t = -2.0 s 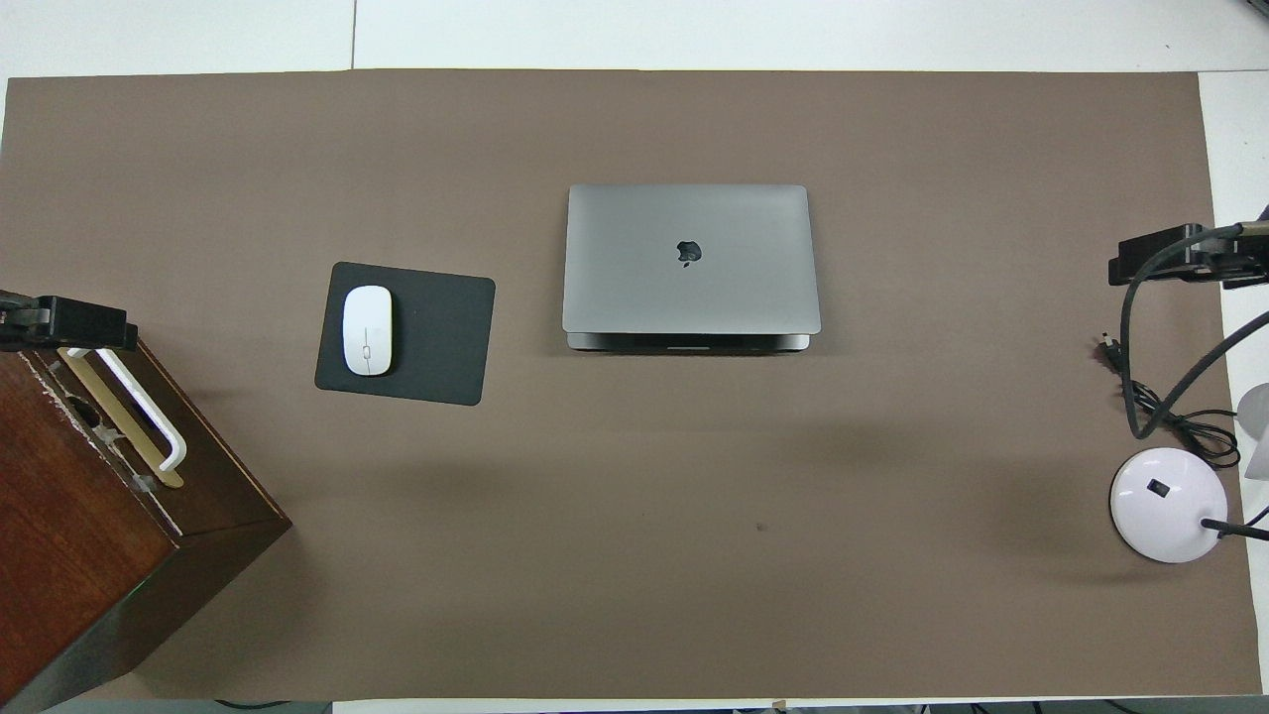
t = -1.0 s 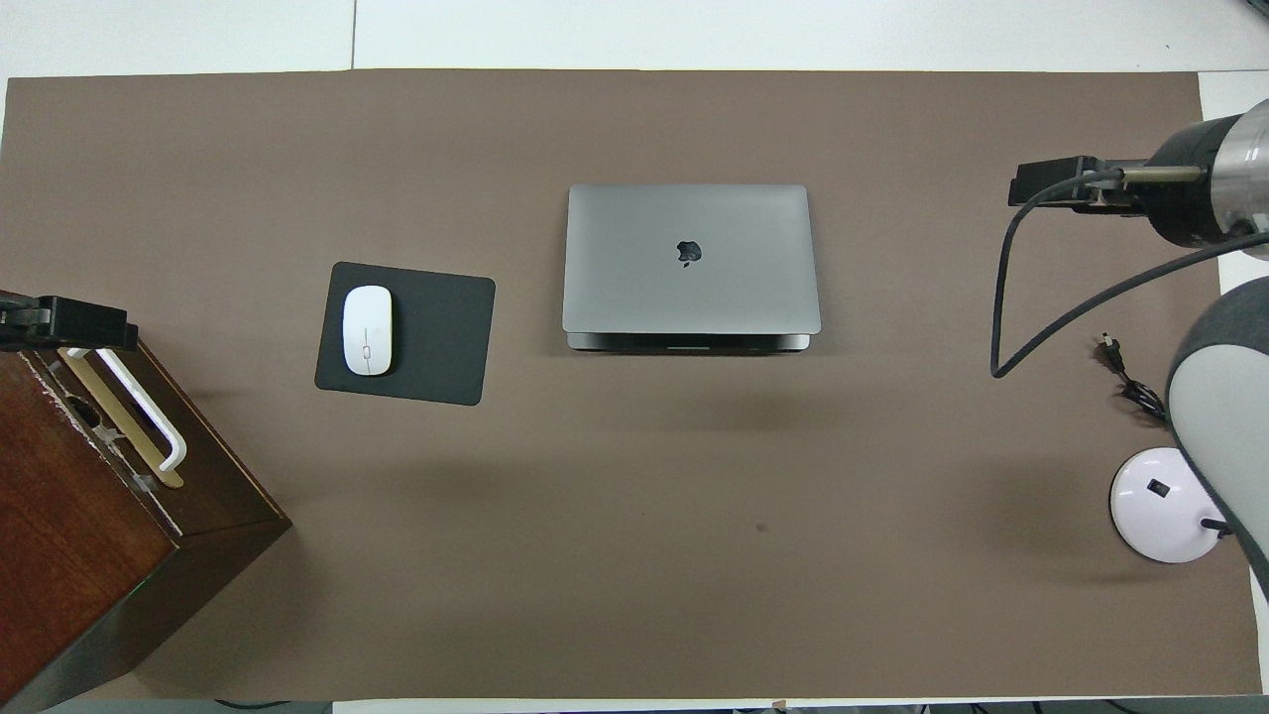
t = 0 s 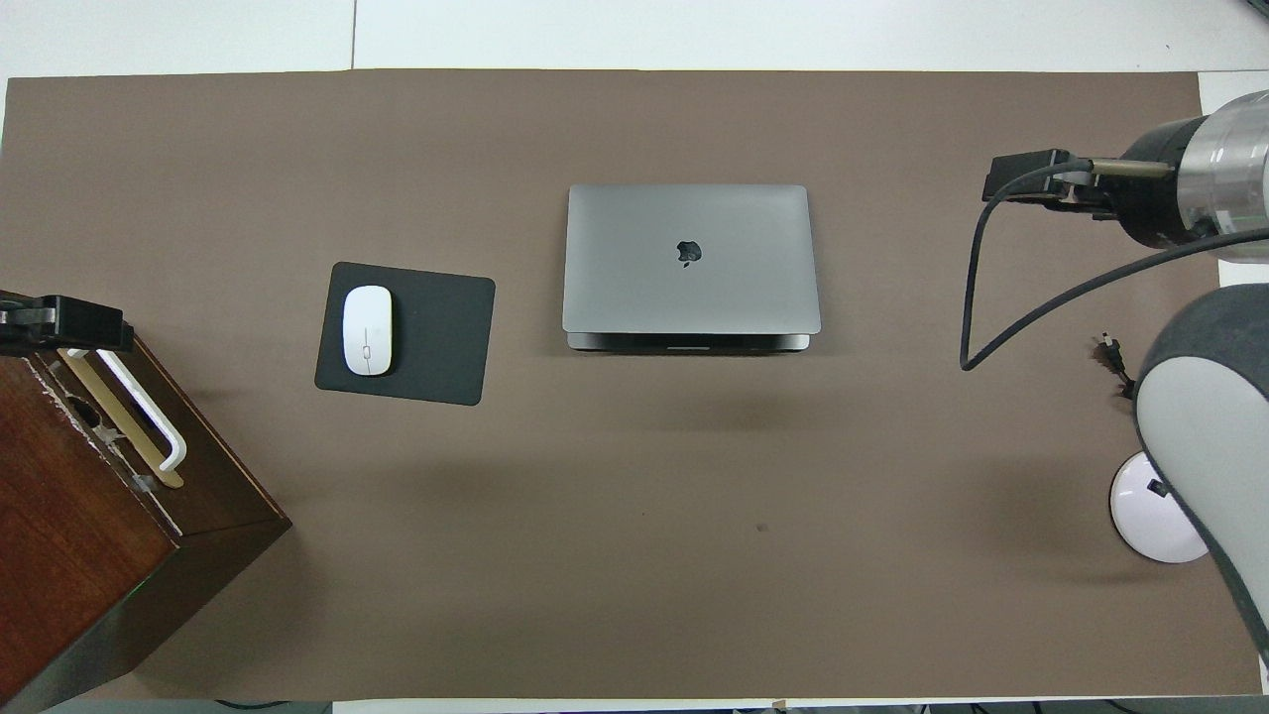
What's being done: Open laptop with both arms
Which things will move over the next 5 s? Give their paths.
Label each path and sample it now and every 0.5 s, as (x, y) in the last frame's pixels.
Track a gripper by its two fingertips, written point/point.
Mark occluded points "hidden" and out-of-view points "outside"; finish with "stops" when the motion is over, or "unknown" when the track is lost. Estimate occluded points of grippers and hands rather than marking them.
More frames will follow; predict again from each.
robot's left gripper: (120, 338)/(18, 343) (80, 325)/(74, 325) (84, 270)/(82, 270) (199, 266)/(198, 266) (342, 300)/(341, 300) (455, 333)/(454, 333) (537, 369)/(536, 368) (562, 367)/(562, 367) (573, 347)/(573, 346) (575, 332)/(574, 332) (575, 326)/(574, 326)
robot's right gripper: (1097, 205)/(994, 188) (1029, 220)/(940, 184) (910, 235)/(850, 171) (806, 229)/(769, 147) (714, 232)/(693, 144) (670, 255)/(656, 174) (628, 292)/(613, 220) (647, 303)/(644, 229) (687, 326)/(684, 257) (697, 334)/(693, 266) (698, 338)/(694, 271)

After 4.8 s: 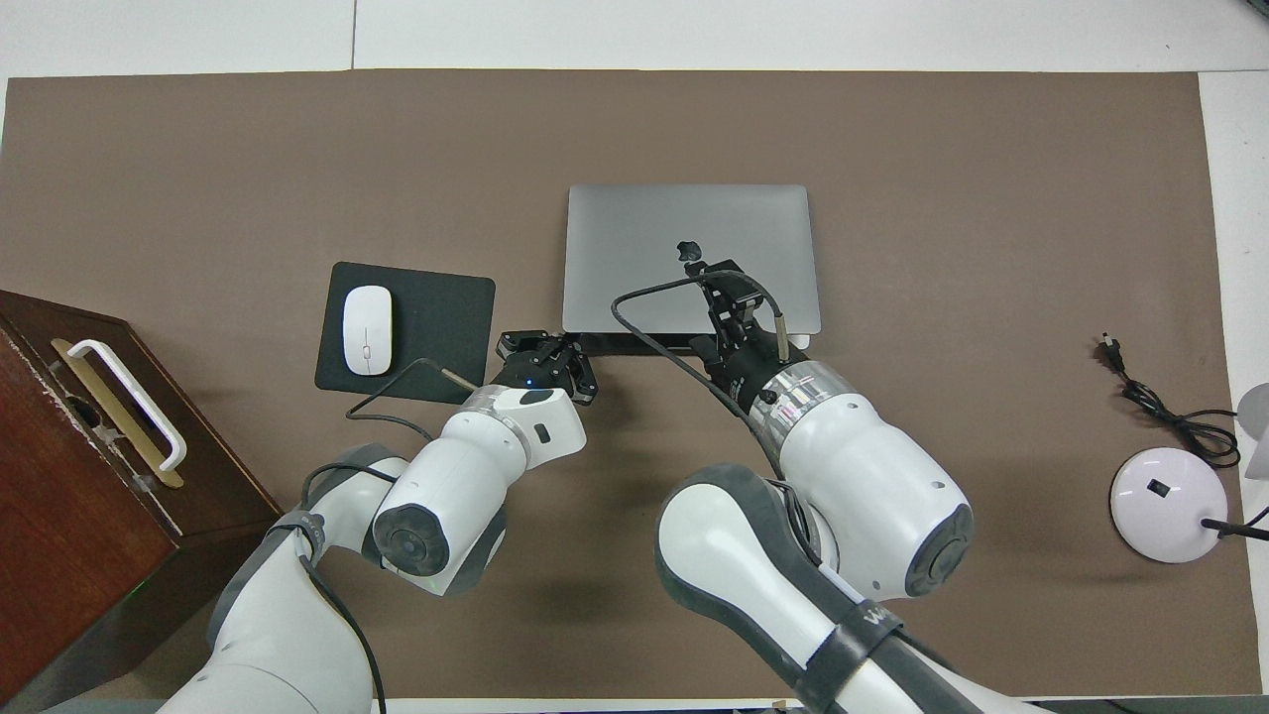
robot's right gripper: (697, 337)/(694, 269) (698, 341)/(694, 274) (696, 340)/(692, 275) (696, 340)/(692, 276) (693, 349)/(688, 285) (690, 360)/(686, 296) (695, 363)/(691, 300) (693, 368)/(686, 306) (694, 368)/(686, 306) (696, 358)/(688, 297) (700, 348)/(693, 286)

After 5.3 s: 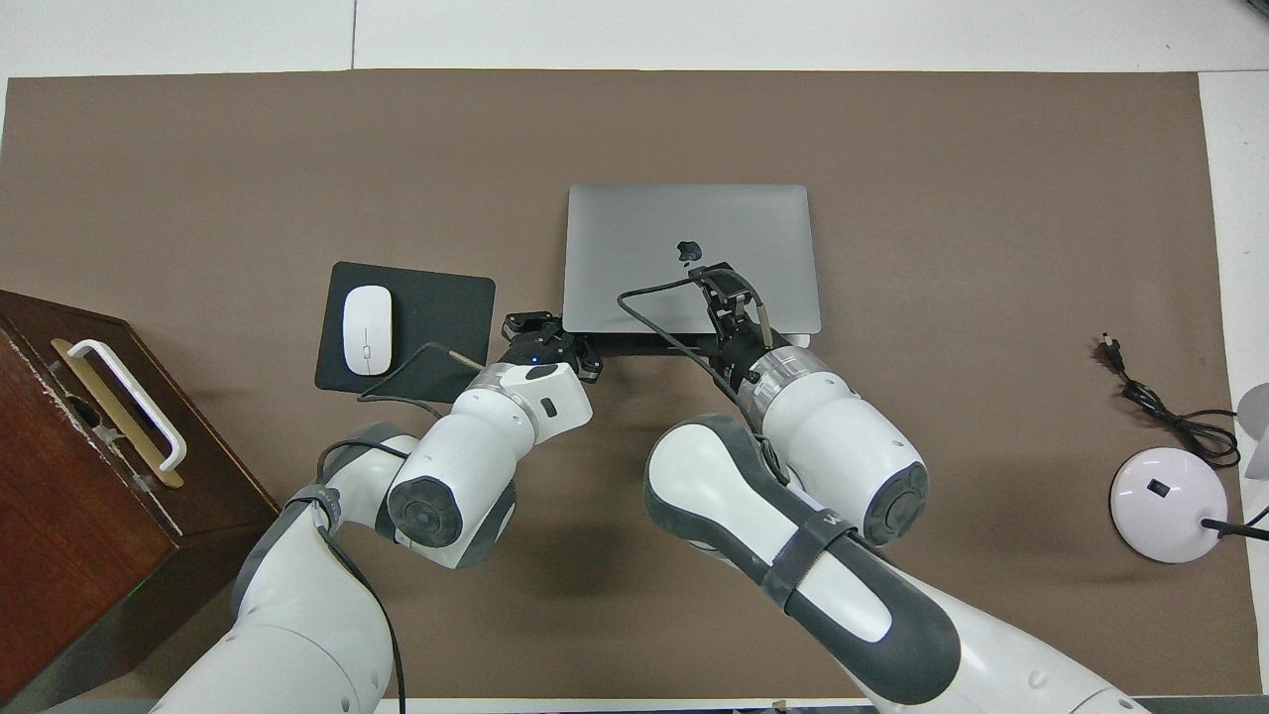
robot's right gripper: (704, 336)/(696, 273) (705, 327)/(698, 263) (684, 289)/(680, 222) (675, 261)/(673, 189) (673, 245)/(667, 170) (677, 242)/(666, 163) (677, 242)/(666, 163) (680, 245)/(663, 167) (680, 245)/(663, 167) (684, 247)/(661, 172) (728, 193)/(696, 111)

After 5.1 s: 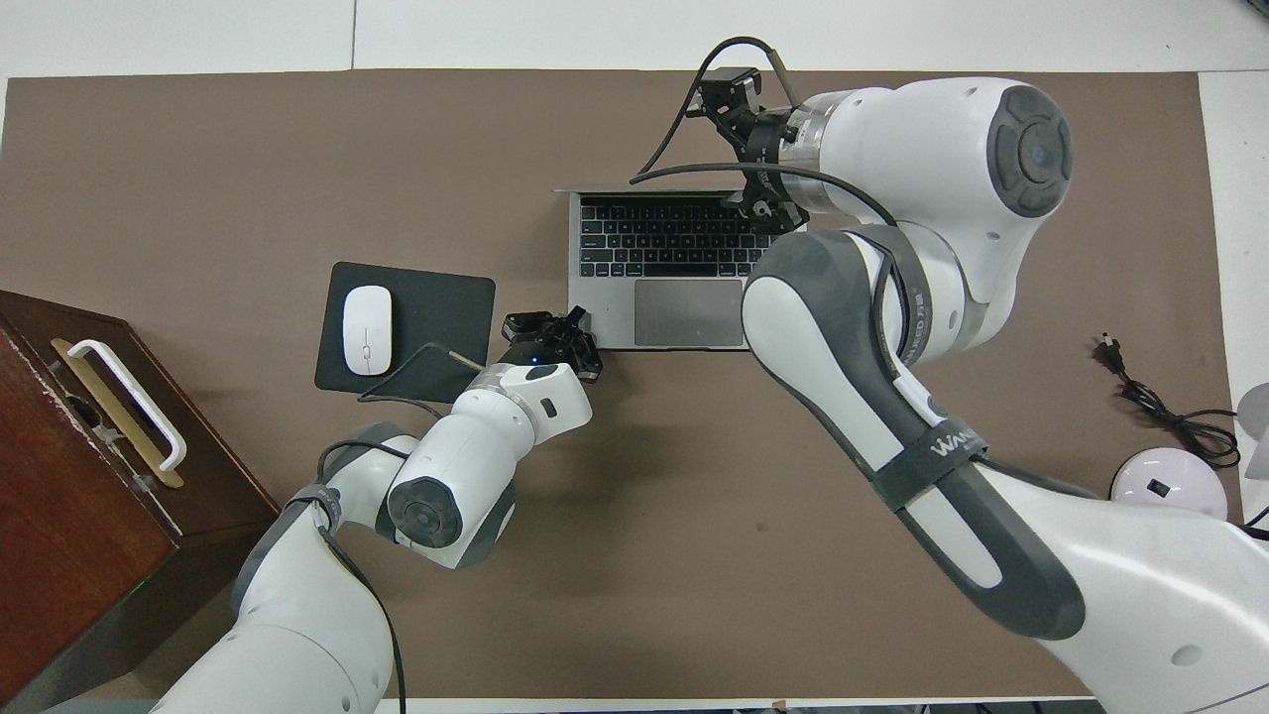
robot's left gripper: (579, 310)/(579, 310) (579, 310)/(579, 310) (579, 310)/(579, 310) (579, 310)/(579, 310) (579, 310)/(579, 310) (579, 310)/(579, 310) (579, 310)/(579, 310) (579, 310)/(578, 310) (554, 299)/(553, 299) (508, 278)/(507, 278) (436, 279)/(435, 279)
robot's right gripper: (730, 187)/(699, 105) (728, 187)/(696, 106) (728, 187)/(696, 106) (728, 187)/(697, 106) (728, 187)/(697, 106) (729, 187)/(696, 106) (731, 186)/(698, 105) (741, 181)/(707, 102) (771, 184)/(728, 113) (791, 189)/(739, 127) (818, 188)/(757, 137)

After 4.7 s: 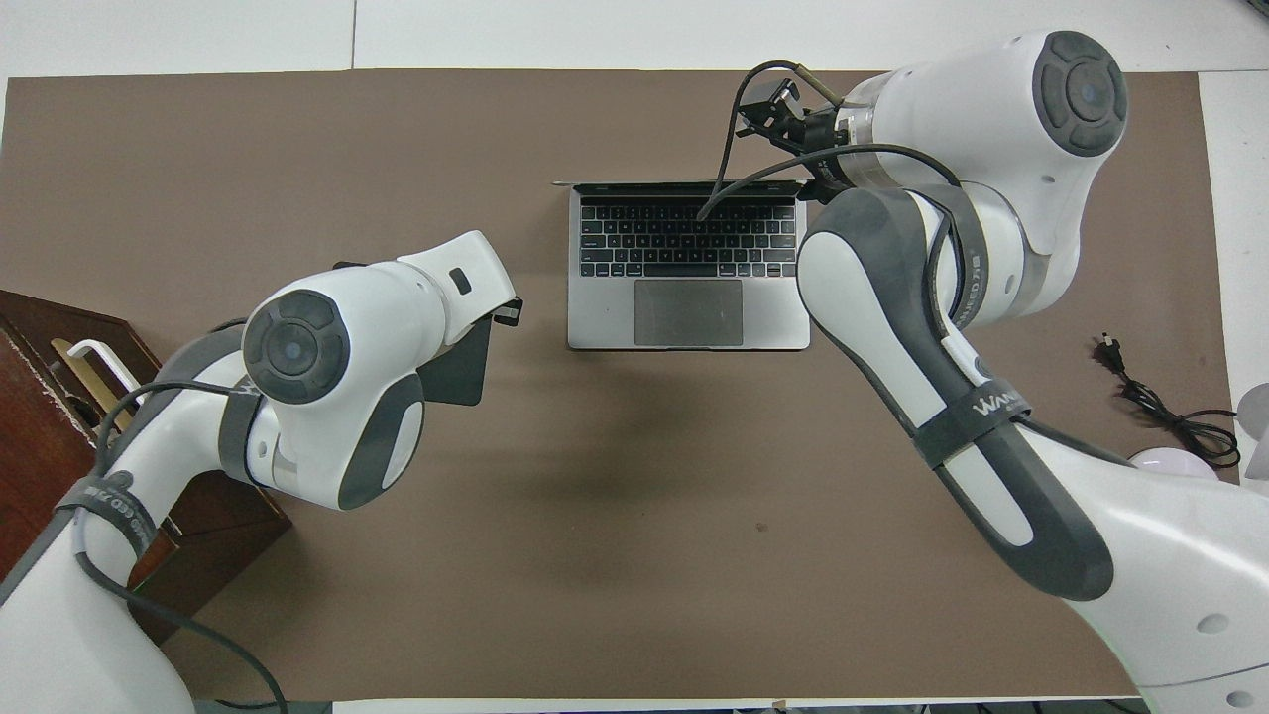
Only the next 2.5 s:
robot's left gripper: (487, 282)/(486, 282) (398, 278)/(369, 273) (307, 276)/(215, 273) (216, 297)/(119, 302) (124, 322)/(19, 334) (89, 336)/outside
robot's right gripper: (802, 188)/(746, 130) (824, 190)/(760, 143) (843, 190)/(773, 149) (858, 193)/(784, 153) (921, 200)/(839, 166) (1085, 197)/(979, 179)

